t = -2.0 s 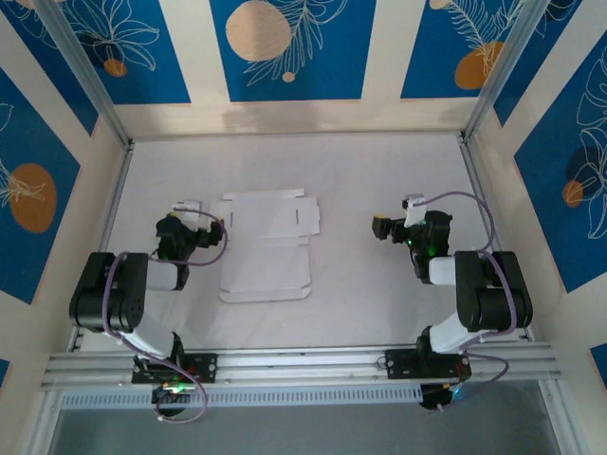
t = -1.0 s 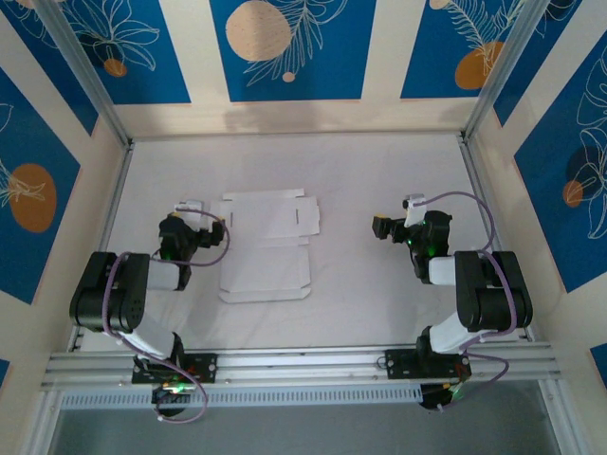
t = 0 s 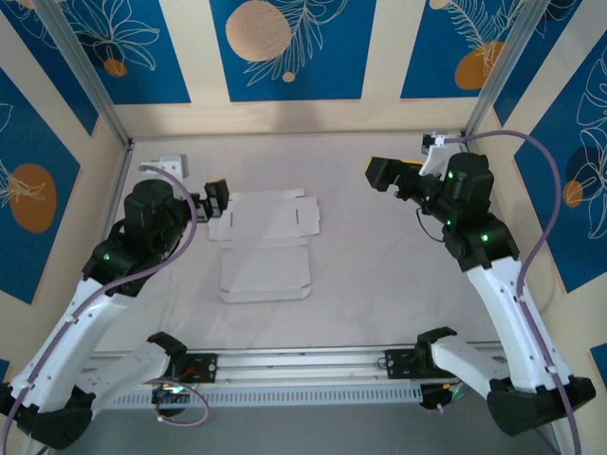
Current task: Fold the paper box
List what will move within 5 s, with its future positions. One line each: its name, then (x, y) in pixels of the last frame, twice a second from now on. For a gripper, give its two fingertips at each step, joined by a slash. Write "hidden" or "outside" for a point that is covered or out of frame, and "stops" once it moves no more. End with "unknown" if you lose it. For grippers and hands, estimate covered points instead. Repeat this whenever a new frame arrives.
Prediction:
white paper box: (265, 243) (265, 243) (265, 243) (264, 243) (266, 242) (280, 235) (290, 228) (291, 221) (291, 219) (290, 217) (298, 211)
robot's left gripper: (177, 181)/(219, 179) (228, 240)/(259, 236) (243, 253)/(267, 243) (246, 256)/(269, 246) (239, 220)/(266, 216) (220, 181)/(245, 190) (214, 186)/(238, 196) (226, 185)/(237, 190) (234, 183)/(238, 186) (236, 184)/(236, 184) (246, 189)/(246, 189)
robot's right gripper: (368, 160)/(398, 163) (319, 196)/(336, 198) (311, 200)/(321, 203) (307, 208)/(317, 210) (316, 214)/(317, 214) (328, 192)/(328, 191) (343, 196)/(344, 195) (345, 194)/(346, 193) (348, 192)/(349, 192) (345, 192)/(346, 191) (352, 177)/(368, 165)

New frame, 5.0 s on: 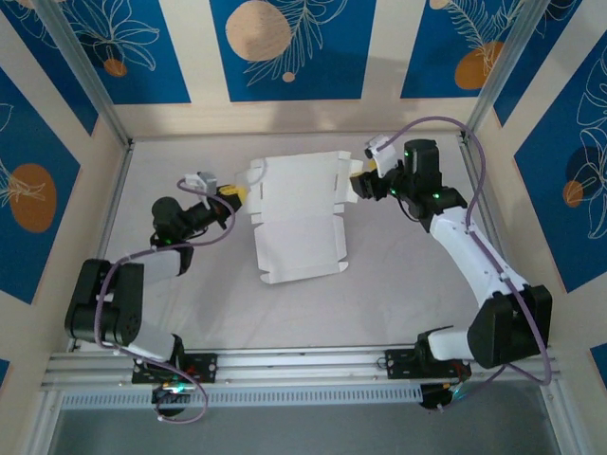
white paper box: (298, 211) (304, 220) (302, 223) (303, 226) (303, 226) (303, 227) (303, 229) (305, 231) stops
robot's left gripper: (245, 189)/(246, 189) (255, 194)/(255, 194) (256, 197)/(256, 197) (255, 196)/(255, 196) (256, 200)/(257, 200) (251, 194)/(257, 202) (227, 158)/(232, 157) (272, 185)/(275, 181) (263, 183)/(266, 177) (268, 199)/(272, 190) (263, 194)/(267, 185)
robot's right gripper: (352, 177)/(368, 165) (322, 173)/(330, 144) (312, 180)/(313, 172) (315, 182)/(316, 174) (317, 182)/(317, 174) (318, 180)/(318, 179) (319, 180)/(319, 179) (317, 184)/(317, 183) stops

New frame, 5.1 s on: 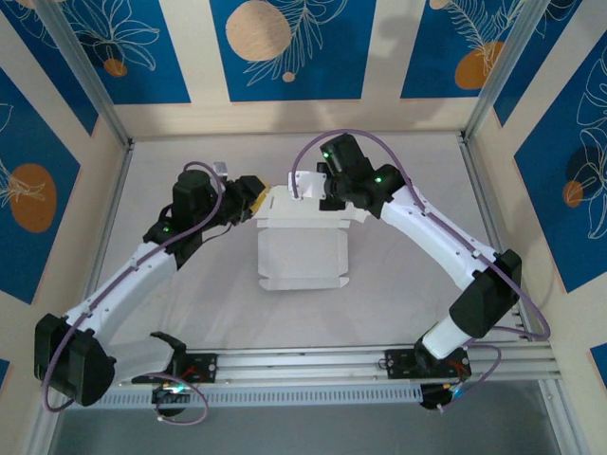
white paper box: (304, 234) (302, 236) (299, 236) (297, 234) (305, 233) (307, 242) (309, 249) (311, 249) (304, 249) (302, 251) (302, 253)
robot's left gripper: (264, 194)/(267, 185) (268, 198)/(271, 191) (271, 199)/(273, 191) (269, 197)/(273, 187) (247, 199)/(258, 196) (255, 225)/(266, 227) (259, 240)/(271, 240) (257, 246)/(270, 246) (258, 240)/(272, 238) (266, 237)/(275, 235) (272, 243)/(281, 241)
robot's right gripper: (315, 187)/(315, 186) (313, 186)/(313, 185) (308, 190)/(308, 189) (307, 188)/(307, 187) (314, 188)/(314, 187) (315, 196)/(315, 195) (311, 201)/(311, 200) (309, 202)/(309, 201) (309, 200)/(309, 199) (310, 201)/(310, 201) (307, 206)/(307, 205)

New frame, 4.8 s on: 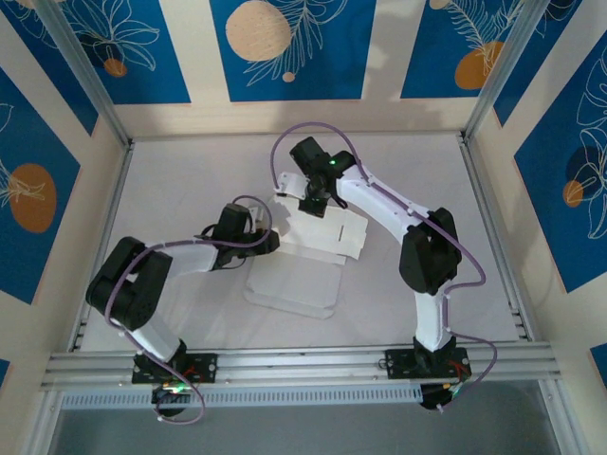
white paper box: (301, 253) (303, 254) (302, 251) (299, 251) (302, 249) (307, 247) (310, 246) (310, 240) (302, 232) (292, 231) (291, 234)
robot's left gripper: (270, 242)/(279, 241) (273, 244)/(283, 243) (267, 226)/(278, 226) (211, 209)/(224, 205) (231, 223)/(241, 220) (248, 224)/(260, 226) (248, 224)/(264, 230) (250, 220)/(267, 229) (253, 218)/(269, 228) (251, 206)/(263, 214) (249, 209)/(256, 212)
robot's right gripper: (308, 204)/(308, 203) (306, 207)/(307, 207) (310, 206)/(310, 205) (302, 204)/(302, 203) (295, 198)/(295, 197) (291, 198)/(291, 197) (292, 200)/(292, 199) (292, 195)/(292, 195) (291, 190)/(291, 189) (289, 191)/(289, 191) (286, 194)/(286, 193)

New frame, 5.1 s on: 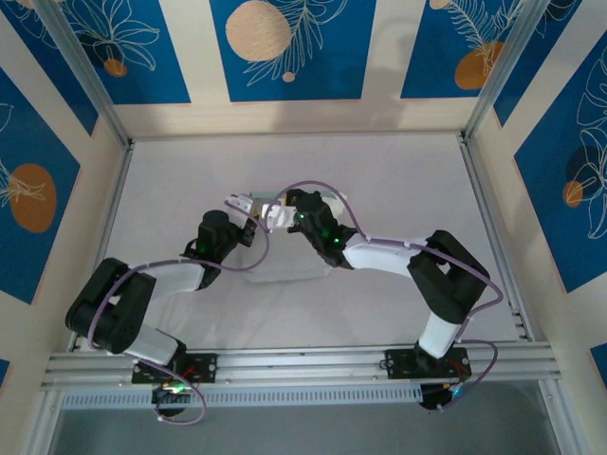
white paper box: (290, 234) (284, 243) (286, 246) (285, 251) (283, 256) (286, 256) (294, 250) stops
robot's left gripper: (250, 208)/(256, 211) (252, 203)/(258, 205) (257, 205)/(262, 208) (259, 207)/(263, 210) (260, 209)/(264, 211) (261, 209)/(264, 211) (245, 192)/(264, 203) (230, 186)/(249, 194) (214, 200)/(230, 201) (202, 204)/(218, 205) (235, 225)/(248, 228)
robot's right gripper: (286, 197)/(287, 193) (294, 202)/(301, 181) (288, 194)/(301, 176) (290, 195)/(296, 181) (296, 196)/(300, 186) (305, 206)/(308, 197) (310, 195)/(310, 195) (307, 197)/(307, 196) (284, 202)/(284, 202) (289, 203)/(289, 203) (289, 203)/(289, 202)

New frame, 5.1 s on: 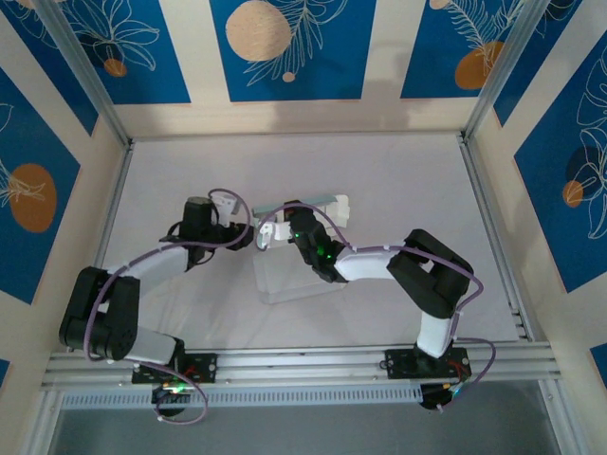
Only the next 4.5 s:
white paper box: (299, 247) (299, 251) (296, 251) (295, 241) (293, 238) (292, 238) (292, 237) (293, 238) (296, 241) (298, 243)
robot's left gripper: (241, 227)/(253, 230) (242, 231)/(256, 235) (238, 226)/(254, 231) (242, 222)/(260, 228) (226, 214)/(245, 218) (202, 209)/(221, 210) (223, 215)/(236, 216) (232, 219)/(246, 222) (238, 217)/(256, 222) (241, 219)/(259, 226)

